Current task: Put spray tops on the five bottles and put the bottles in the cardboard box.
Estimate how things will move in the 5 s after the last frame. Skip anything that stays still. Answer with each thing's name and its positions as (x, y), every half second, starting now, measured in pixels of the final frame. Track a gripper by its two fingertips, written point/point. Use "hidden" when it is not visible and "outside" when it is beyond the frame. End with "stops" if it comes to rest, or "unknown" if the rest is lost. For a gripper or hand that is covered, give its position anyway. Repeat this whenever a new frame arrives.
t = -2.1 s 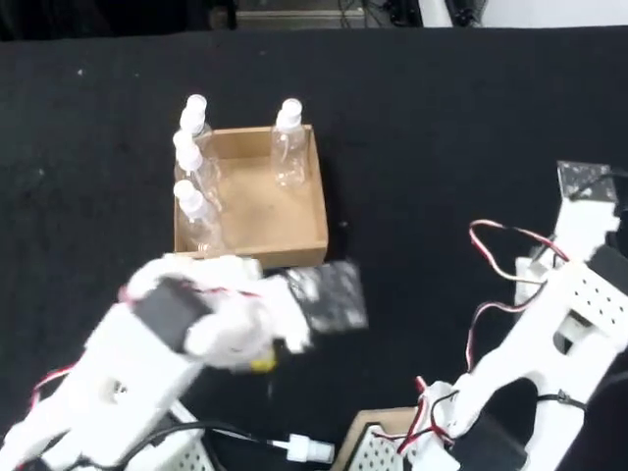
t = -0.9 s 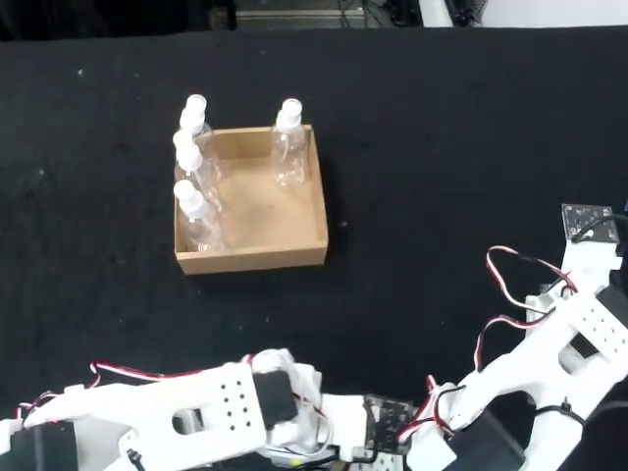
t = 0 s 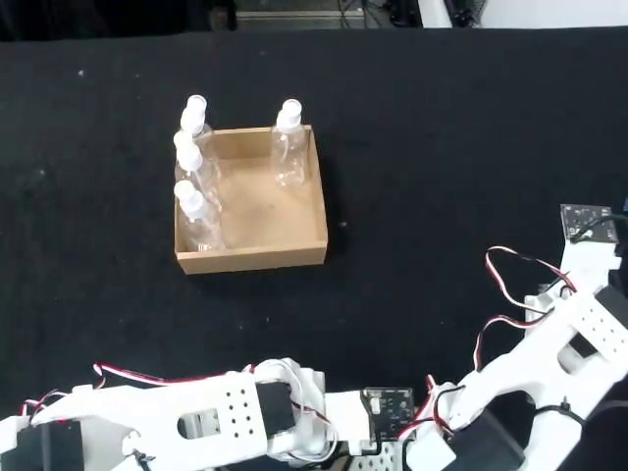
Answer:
white spray top: hidden hidden (283, 402) (256, 321) (202, 243) (131, 168) (155, 119) (202, 106) (228, 108) (260, 112) (282, 117)
clear plastic bottle: hidden hidden (540, 360) (502, 296) (448, 242) (384, 195) (334, 196) (314, 211) stops
left gripper: (299, 439)/(296, 459) (299, 440)/(296, 460) (299, 394)/(304, 423) (254, 311)/(271, 335) (187, 238)/(223, 246) (107, 172)/(165, 158) (130, 121)/(192, 110) (178, 107)/(237, 103) (206, 109)/(263, 107) (241, 109)/(293, 113) (265, 112)/(314, 119)
right gripper: (530, 326)/(569, 339) (530, 326)/(569, 339) (522, 322)/(563, 334) (482, 267)/(527, 273) (424, 220)/(473, 218) (353, 179)/(409, 167) (301, 184)/(350, 162) (282, 200)/(325, 176) stops

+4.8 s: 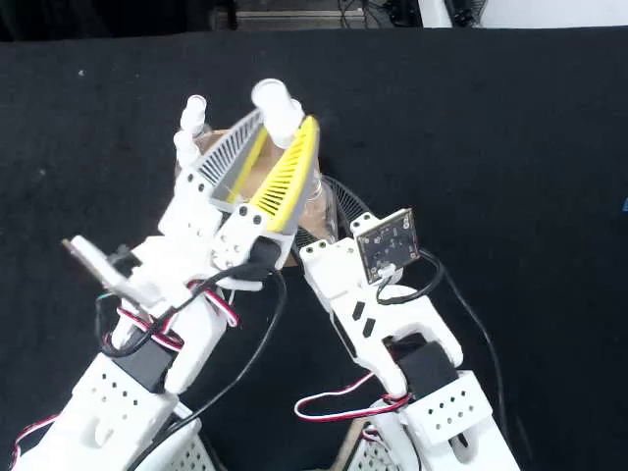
white spray top: (280, 115) (277, 119) (279, 122) (301, 142) (313, 173) (323, 161) (333, 129) (308, 119) (308, 139) (302, 155) (295, 162)
clear plastic bottle: (312, 211) (312, 211) (312, 211) (312, 211) (313, 210) (320, 202) (320, 174) (297, 163) (295, 177) (293, 190) (291, 196)
left gripper: (262, 109)/(311, 117) (260, 114)/(310, 121) (261, 118)/(310, 125) (263, 116)/(319, 130) (192, 108)/(264, 124) (41, 140)/(69, 129) (38, 218)/(48, 211) (48, 231)/(57, 223) (67, 238)/(75, 230) (75, 238)/(82, 230) (75, 238)/(82, 230)
right gripper: (280, 202)/(322, 176) (280, 203)/(322, 178) (280, 203)/(322, 178) (280, 203)/(322, 178) (281, 201)/(324, 176) (287, 185)/(340, 164) (288, 155)/(349, 142) (269, 147)/(319, 135) (268, 157)/(317, 148) (268, 172)/(311, 163) (266, 181)/(306, 167)

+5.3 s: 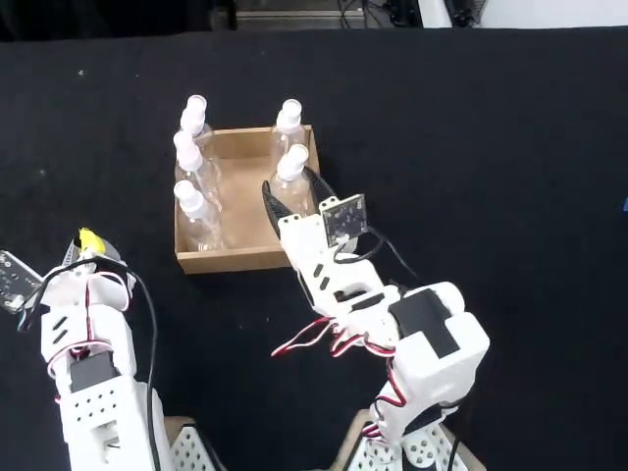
left gripper: (75, 238)/(82, 230) (75, 238)/(82, 230) (75, 238)/(82, 230) (75, 238)/(82, 230) (75, 238)/(82, 230) (76, 240)/(84, 231) (79, 242)/(86, 233) (80, 244)/(88, 235) (83, 250)/(91, 242) (95, 273)/(104, 267) (106, 263)/(115, 256)
right gripper: (266, 181)/(304, 167) (273, 176)/(317, 159) (271, 178)/(320, 163) (271, 178)/(330, 159) (271, 177)/(338, 157) (269, 164)/(341, 142) (265, 144)/(343, 118) (313, 140)/(368, 117) (372, 201)/(396, 192) (391, 256)/(402, 254) (394, 316)/(405, 314)

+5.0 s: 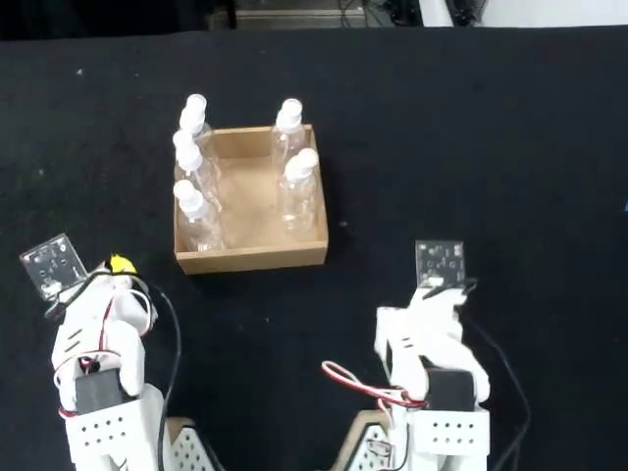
left gripper: (106, 263)/(115, 256) (98, 297)/(108, 293) (113, 315)/(123, 312) (128, 330)/(138, 328) (138, 334)/(148, 334) stops
right gripper: (394, 316)/(405, 314) (394, 324)/(405, 322) (402, 327)/(413, 326) (408, 329)/(419, 329) stops

